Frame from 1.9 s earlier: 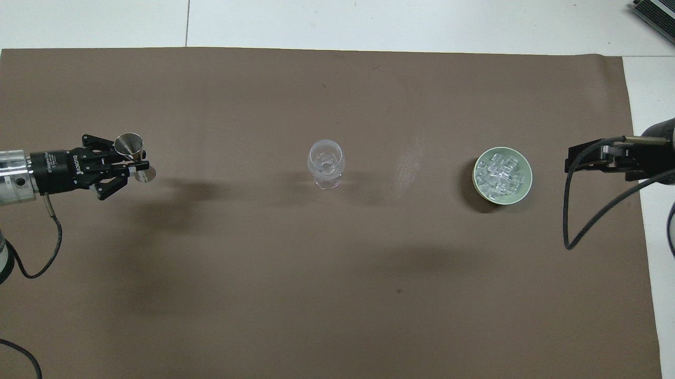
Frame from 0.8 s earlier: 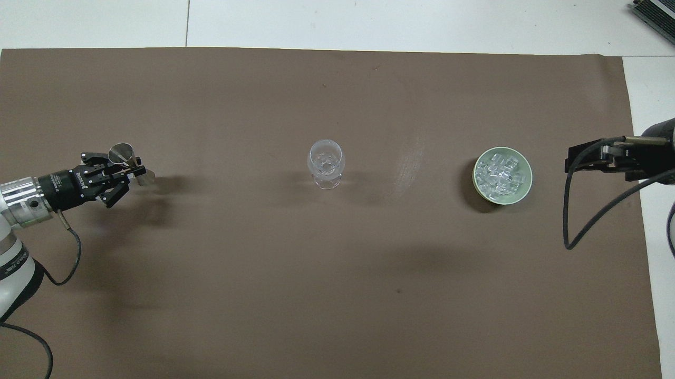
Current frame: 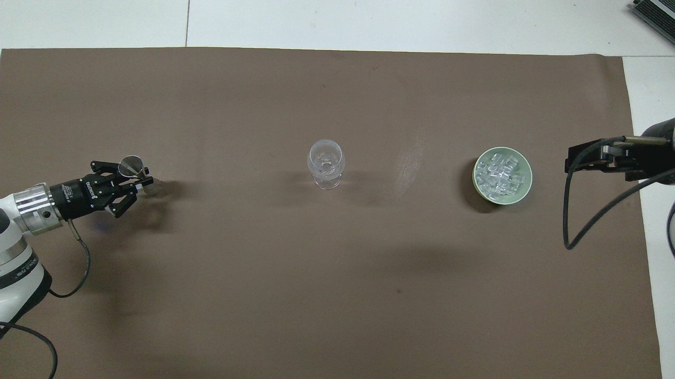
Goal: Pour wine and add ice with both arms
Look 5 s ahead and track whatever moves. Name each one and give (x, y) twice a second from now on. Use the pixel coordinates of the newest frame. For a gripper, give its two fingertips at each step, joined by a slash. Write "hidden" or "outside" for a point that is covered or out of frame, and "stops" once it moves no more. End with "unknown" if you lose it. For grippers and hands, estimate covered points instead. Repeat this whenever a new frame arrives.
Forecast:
clear ice cube: (494, 171) (494, 171) (494, 171) (494, 171) (494, 171) (494, 171) (494, 171) (494, 171) (495, 170) (498, 167) (453, 172)
robot's left gripper: (148, 168)/(151, 176) (149, 172)/(153, 179) (142, 165)/(154, 188) (135, 163)/(151, 194) (128, 164)/(138, 200) (108, 159)/(107, 200) (79, 150)/(64, 188) (72, 140)/(42, 168) (84, 150)/(36, 158) (90, 158)/(36, 154) (70, 171)/(10, 165)
robot's right gripper: (626, 173)/(569, 166) (626, 173)/(569, 166) (625, 173)/(568, 166) (626, 168)/(569, 162) (595, 159)/(544, 154) (547, 164)/(505, 163) (524, 168)/(487, 167) (514, 173)/(485, 172) (504, 172)/(493, 172) (517, 167)/(505, 167) (470, 178)/(456, 176)

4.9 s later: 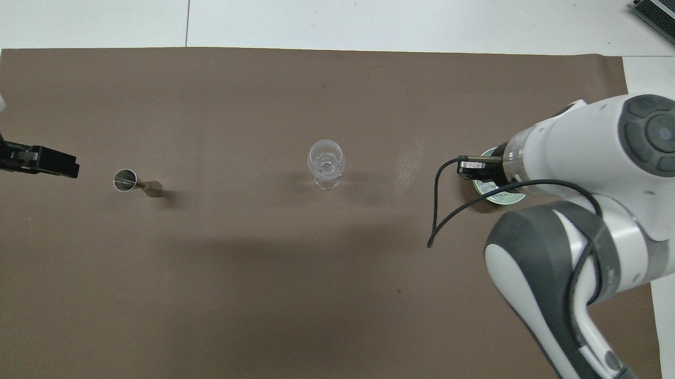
clear ice cube: (462, 172) (394, 174) (336, 177) hidden hidden hidden hidden hidden hidden hidden (326, 164)
robot's left gripper: (73, 169)/(14, 164) (76, 178)/(18, 172) (67, 177)/(9, 171) (59, 175)/outside (45, 176)/outside (45, 176)/outside (45, 180)/outside stops
robot's right gripper: (480, 176)/(466, 174) (414, 179)/(400, 177) (369, 178)/(356, 177) (334, 159)/(320, 159) (332, 155)/(319, 154) (332, 154)/(319, 153) (332, 158)/(320, 157) (334, 158)/(318, 157) (334, 157)/(317, 156) (364, 156)/(339, 154) (450, 166)/(402, 157)

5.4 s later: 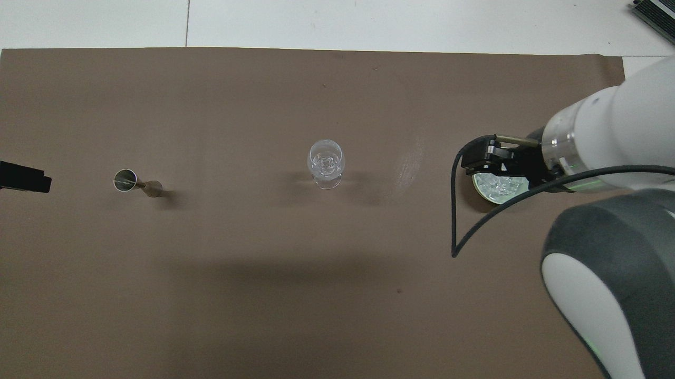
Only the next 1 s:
robot's right gripper: (526, 181)/(469, 168) (602, 185)/(541, 175) (606, 185)/(545, 176)

